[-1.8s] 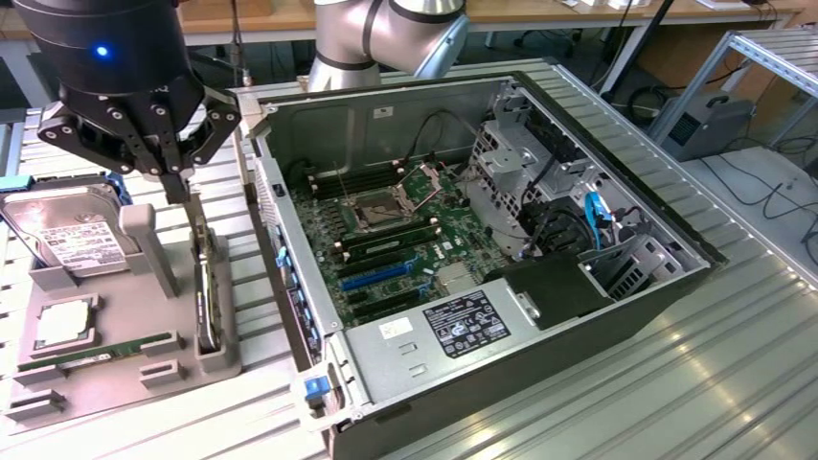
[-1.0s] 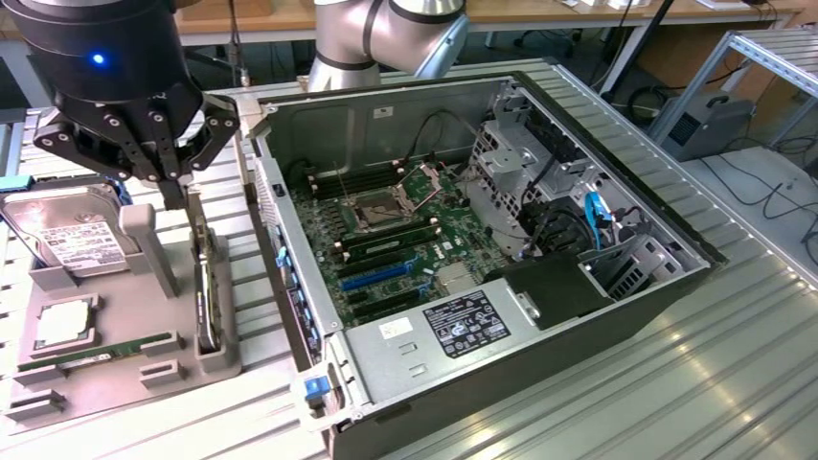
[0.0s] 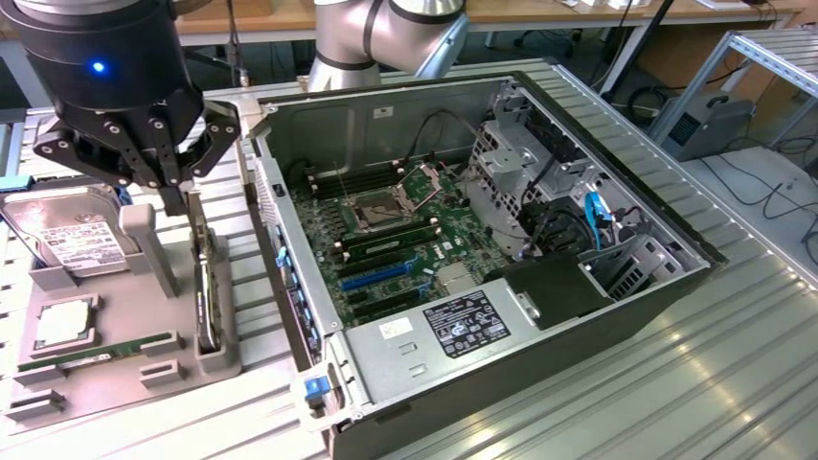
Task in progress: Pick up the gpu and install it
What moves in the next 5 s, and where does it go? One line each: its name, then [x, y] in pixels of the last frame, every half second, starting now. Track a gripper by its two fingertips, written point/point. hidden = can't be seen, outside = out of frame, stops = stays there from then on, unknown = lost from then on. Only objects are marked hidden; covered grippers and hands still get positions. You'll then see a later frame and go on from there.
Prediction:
gripper: [180, 208]/[179, 208] [181, 210]/[180, 210] [181, 213]/[180, 213] [182, 215]/[181, 215] [182, 217]/[181, 217] [183, 219]/[182, 219] [183, 222]/[183, 222] [184, 227]/[184, 227] [185, 231]/[184, 231] stops

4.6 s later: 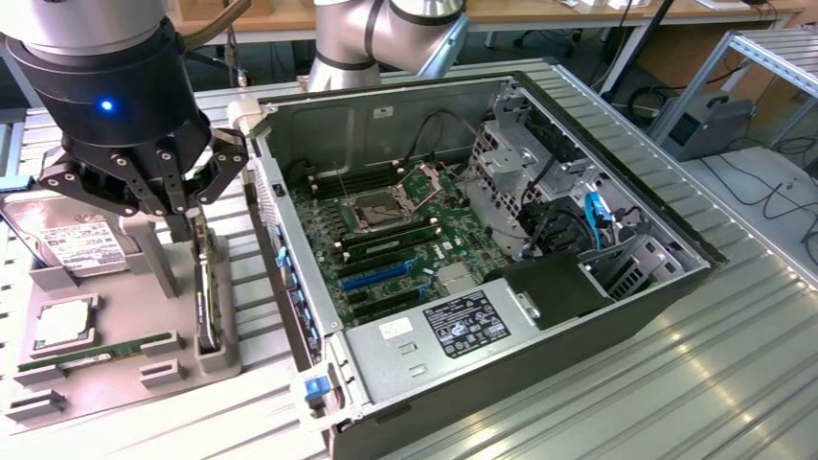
gripper: [186, 233]/[185, 233] [186, 233]/[185, 233] [186, 233]/[185, 233] [194, 232]/[176, 235] [206, 229]/[164, 236] [207, 230]/[164, 238] [210, 242]/[170, 249] [212, 247]/[172, 255] stops

